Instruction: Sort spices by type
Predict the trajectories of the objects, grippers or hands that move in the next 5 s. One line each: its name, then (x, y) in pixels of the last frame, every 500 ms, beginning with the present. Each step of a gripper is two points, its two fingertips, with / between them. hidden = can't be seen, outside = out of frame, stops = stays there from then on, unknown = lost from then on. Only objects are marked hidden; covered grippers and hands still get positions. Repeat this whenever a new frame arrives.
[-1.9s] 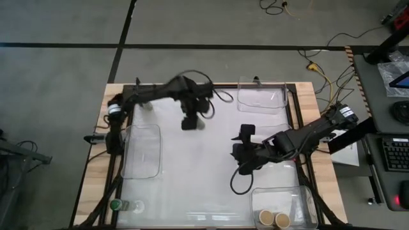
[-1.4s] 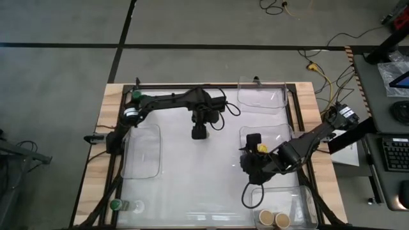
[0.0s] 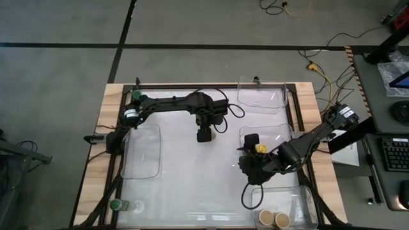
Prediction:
black-capped spice jar: (210, 134) (208, 132) (208, 131) (208, 131) hidden hidden hidden hidden (222, 129) hidden (246, 98)
robot's left gripper: (205, 125)/(206, 133) (206, 124)/(206, 133) (200, 119)/(200, 128) (192, 111)/(192, 121) (188, 116)/(188, 126) (186, 118)/(186, 128) (184, 117)/(184, 127) (182, 121)/(182, 131) (182, 131)/(181, 141) (185, 124)/(186, 133) (191, 126)/(191, 135)
robot's right gripper: (239, 162)/(237, 150) (239, 163)/(237, 149) (224, 156)/(225, 141) (203, 137)/(210, 124) (202, 128)/(213, 119) (201, 131)/(213, 123) (203, 129)/(214, 123) (205, 128)/(211, 124) (214, 114)/(219, 108) (240, 92)/(244, 85) (244, 94)/(246, 88)

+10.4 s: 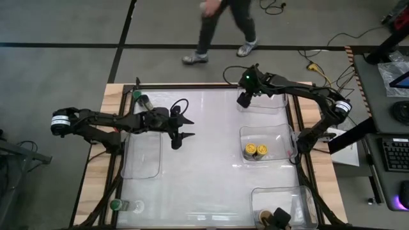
black-capped spice jar: (146, 103) (146, 103) (146, 103) (146, 103) (146, 103) (146, 103) (146, 103) (146, 103) hidden hidden (176, 107)
robot's left gripper: (194, 124)/(195, 134) (194, 124)/(194, 134) (194, 124)/(194, 134) (192, 116)/(193, 125) (161, 99)/(167, 106) (148, 95)/(154, 101) (143, 92)/(147, 100) (143, 95)/(147, 105) (142, 97)/(146, 107) (148, 104)/(151, 110) (176, 105)/(175, 112)
robot's right gripper: (241, 94)/(246, 87) (244, 96)/(249, 89) (240, 96)/(246, 89) (236, 93)/(241, 86) (237, 116)/(240, 107) (235, 140)/(236, 131) (235, 143)/(236, 132) stops

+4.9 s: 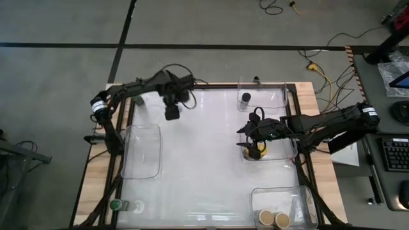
robot's left gripper: (171, 102)/(172, 110) (189, 115)/(182, 120) (196, 126)/(189, 129) (204, 136)/(196, 136) (211, 138)/(202, 141) (211, 138)/(203, 143) (214, 137)/(207, 144) (214, 136)/(207, 143) (215, 136)/(208, 143) (215, 135)/(207, 143) (220, 133)/(213, 143)
robot's right gripper: (236, 143)/(237, 133) (236, 143)/(237, 133) (239, 142)/(239, 133) (250, 139)/(251, 130) stops

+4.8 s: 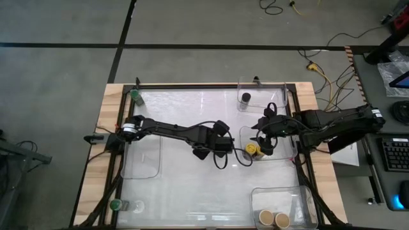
robot's left gripper: (219, 132)/(211, 142) (221, 133)/(212, 142) (223, 134)/(214, 141) (226, 135)/(218, 144) (209, 125)/(207, 137) (199, 124)/(197, 136) (194, 134)/(191, 146) (194, 137)/(191, 148) (196, 140)/(194, 151) stops
robot's right gripper: (250, 138)/(251, 129) (250, 138)/(251, 129) (250, 138)/(251, 129) (250, 138)/(252, 129) (233, 145)/(235, 136) (215, 145)/(221, 138) (215, 143)/(226, 137) (211, 141)/(225, 136) (212, 140)/(225, 138) (212, 140)/(223, 138) (213, 140)/(221, 139)

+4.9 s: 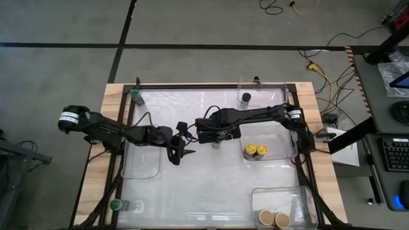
black-capped spice jar: (216, 141) hidden hidden hidden hidden (254, 102) stops
robot's left gripper: (198, 140)/(196, 151) (198, 141)/(195, 152) (197, 141)/(195, 152) (198, 132)/(198, 143) (199, 131)/(200, 142) (199, 129)/(200, 140) (201, 124)/(202, 135) (199, 115)/(201, 126) stops
robot's right gripper: (213, 140)/(221, 139) (210, 136)/(215, 131) (231, 126)/(227, 119) (243, 112)/(237, 106) (260, 101)/(255, 96) (260, 102)/(255, 96) (259, 102)/(255, 96) (258, 103)/(254, 97) stops

